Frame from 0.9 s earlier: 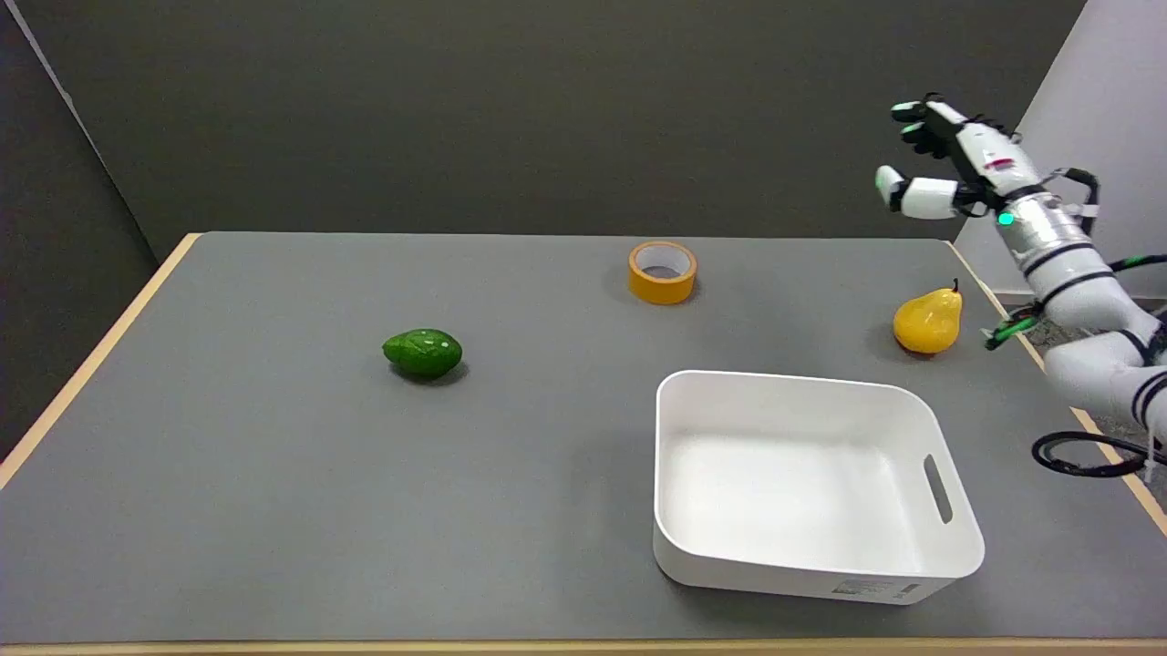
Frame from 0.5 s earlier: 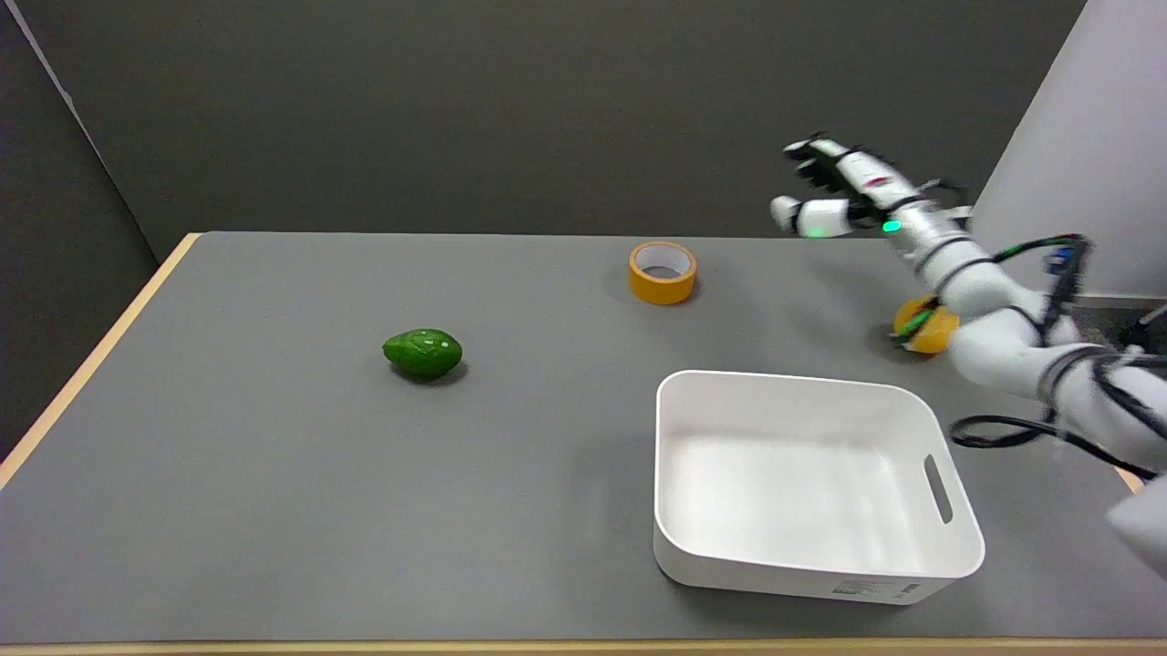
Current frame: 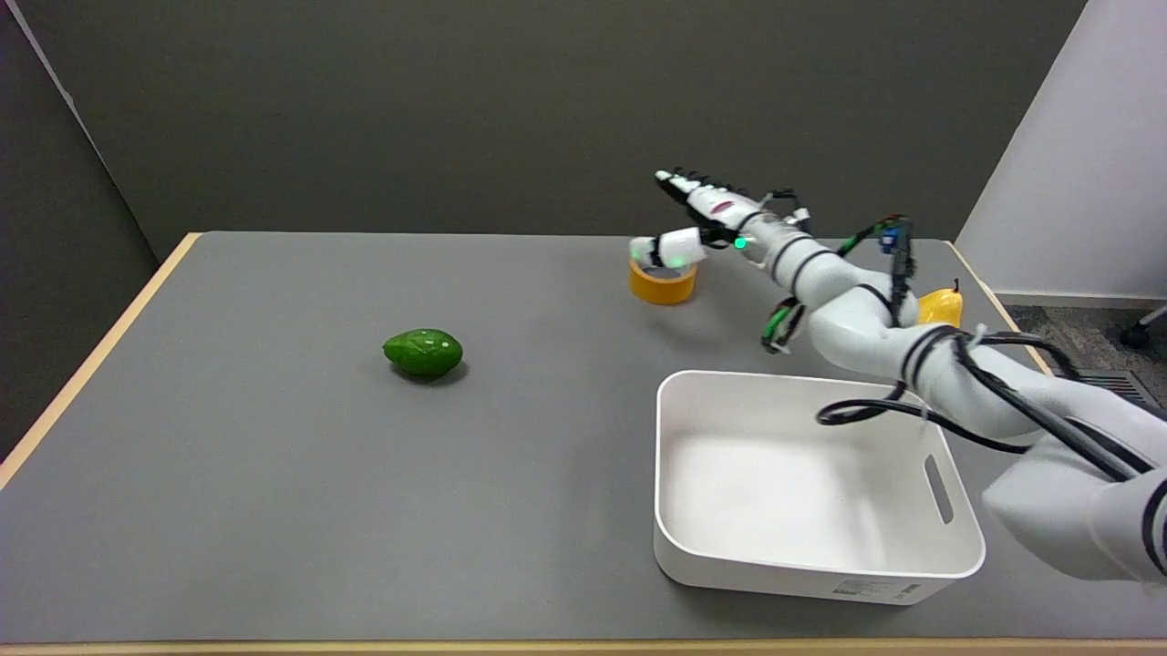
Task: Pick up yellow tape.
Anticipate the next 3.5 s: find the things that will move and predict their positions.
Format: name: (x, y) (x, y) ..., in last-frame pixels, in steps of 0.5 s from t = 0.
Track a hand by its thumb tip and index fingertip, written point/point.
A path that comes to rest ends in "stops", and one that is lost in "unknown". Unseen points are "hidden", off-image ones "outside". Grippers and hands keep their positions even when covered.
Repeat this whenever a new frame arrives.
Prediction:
yellow tape roll: (662, 273) (662, 273) (662, 273) (662, 273) (658, 277) (654, 281) (645, 281) (637, 236)
white robot hand: (634, 248)/(660, 175) (591, 268)/(616, 199) (591, 262)/(620, 197) (609, 270)/(638, 208) (618, 283)/(641, 224) (627, 295)/(643, 241) (618, 300)/(643, 242) (607, 258)/(641, 192)

